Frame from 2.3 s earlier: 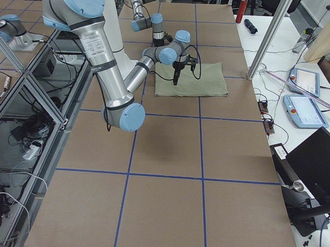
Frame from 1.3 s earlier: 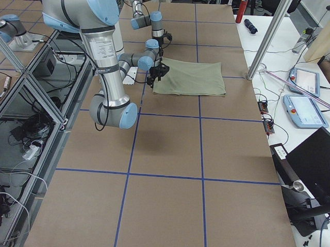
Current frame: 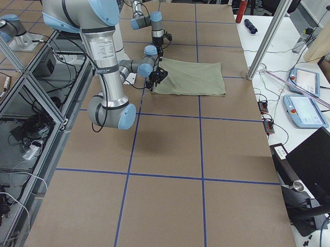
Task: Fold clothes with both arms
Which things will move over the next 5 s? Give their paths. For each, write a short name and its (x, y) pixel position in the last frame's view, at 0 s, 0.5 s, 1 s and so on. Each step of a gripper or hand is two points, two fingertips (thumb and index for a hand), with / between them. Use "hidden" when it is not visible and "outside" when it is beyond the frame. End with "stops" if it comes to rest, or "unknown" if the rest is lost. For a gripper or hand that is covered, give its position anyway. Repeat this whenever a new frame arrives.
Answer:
olive green garment: (189, 78) (189, 78) (190, 78) (189, 78) (185, 77) (180, 75) (179, 75) (180, 75) (183, 76) (186, 76) (187, 77)
robot's left gripper: (160, 62)/(160, 62) (160, 62)/(160, 62) (160, 62)/(160, 62) (160, 62)/(160, 62) (159, 60)/(159, 61) (149, 55)/(149, 56) (147, 52)/(147, 52) (164, 51)/(164, 51) (180, 54)/(180, 54) (188, 55)/(188, 55) (197, 49)/(200, 52)
robot's right gripper: (158, 84)/(151, 91) (159, 83)/(152, 90) (159, 84)/(155, 88) (158, 85)/(158, 85) (159, 81)/(159, 82) (150, 72)/(149, 73) (150, 69)/(149, 69) (167, 69)/(167, 70) (184, 71)/(183, 72) (195, 74)/(195, 75) (202, 73)/(198, 77)

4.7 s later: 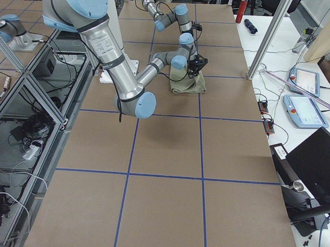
robot's left gripper: (191, 54)/(193, 55) (200, 46)/(204, 50) (205, 37)/(208, 41) (209, 27)/(210, 31) (209, 26)/(210, 31) stops
robot's right gripper: (198, 75)/(197, 76) (204, 70)/(198, 77) (200, 65)/(193, 74) (185, 64)/(184, 73) (179, 66)/(180, 74) (183, 68)/(184, 75) (191, 66)/(192, 73) (203, 63)/(204, 70) (207, 58)/(208, 66) (197, 63)/(197, 70) (193, 67)/(192, 74)

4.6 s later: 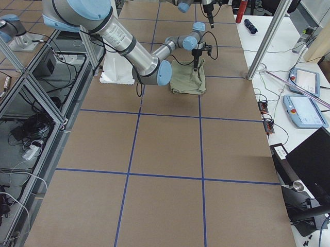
robot's left gripper: (210, 24)/(211, 29) (210, 24)/(211, 29) (210, 25)/(211, 29) (210, 25)/(211, 29) (210, 24)/(212, 29) (212, 18)/(212, 23) (212, 3)/(209, 8) outside/(206, 0) outside/(201, 1) outside outside
robot's right gripper: (196, 64)/(195, 71) (193, 68)/(192, 75) (198, 71)/(198, 78) (207, 73)/(206, 81) (214, 72)/(214, 80) (220, 79)/(220, 89) (226, 103)/(227, 117) (215, 139)/(216, 157) (201, 153)/(200, 171) (194, 156)/(191, 174) (185, 159)/(184, 178)

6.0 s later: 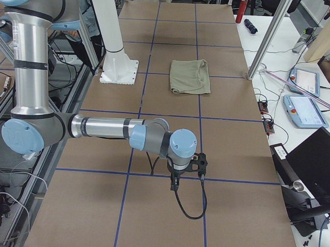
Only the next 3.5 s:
human hand: (78, 35)/(75, 39) (67, 72)/(64, 75) (57, 108)/(53, 111) outside outside outside outside outside

